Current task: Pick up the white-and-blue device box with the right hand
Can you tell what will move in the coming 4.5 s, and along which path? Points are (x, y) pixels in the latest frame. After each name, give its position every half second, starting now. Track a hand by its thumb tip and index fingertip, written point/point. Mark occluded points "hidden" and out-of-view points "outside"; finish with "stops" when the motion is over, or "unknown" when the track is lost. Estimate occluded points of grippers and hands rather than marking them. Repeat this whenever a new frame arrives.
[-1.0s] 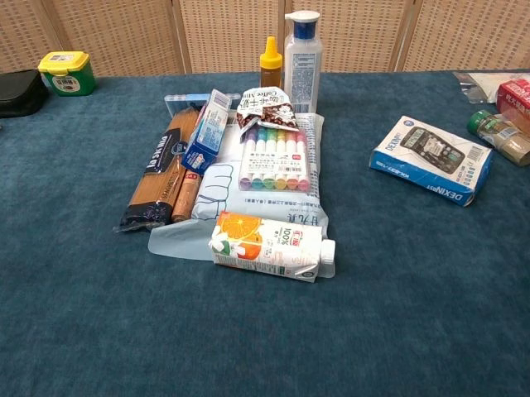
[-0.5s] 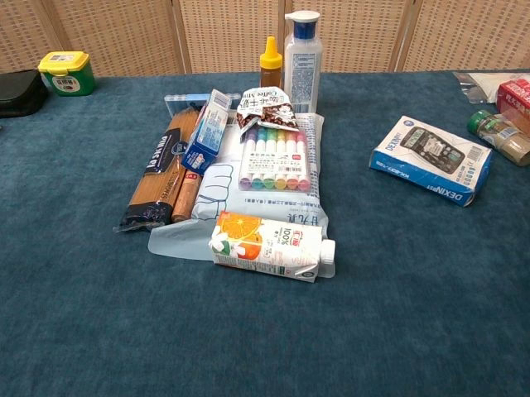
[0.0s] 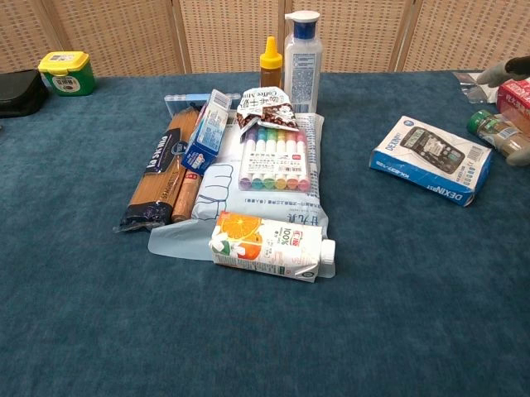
white-and-blue calculator box: (431, 160) (431, 160) (431, 160) (431, 160) (432, 159) (433, 155) (434, 152) (439, 146) (441, 92) (441, 30)
right robot hand: (508, 160)/(478, 81) (442, 162)/(422, 100) (424, 166)/(413, 109) (412, 168)/(407, 114) (410, 172)/(408, 117) (411, 173)/(412, 118) (414, 171)/(411, 117) (424, 164)/(414, 106) (427, 110)/(412, 55) (426, 47)/(411, 0)

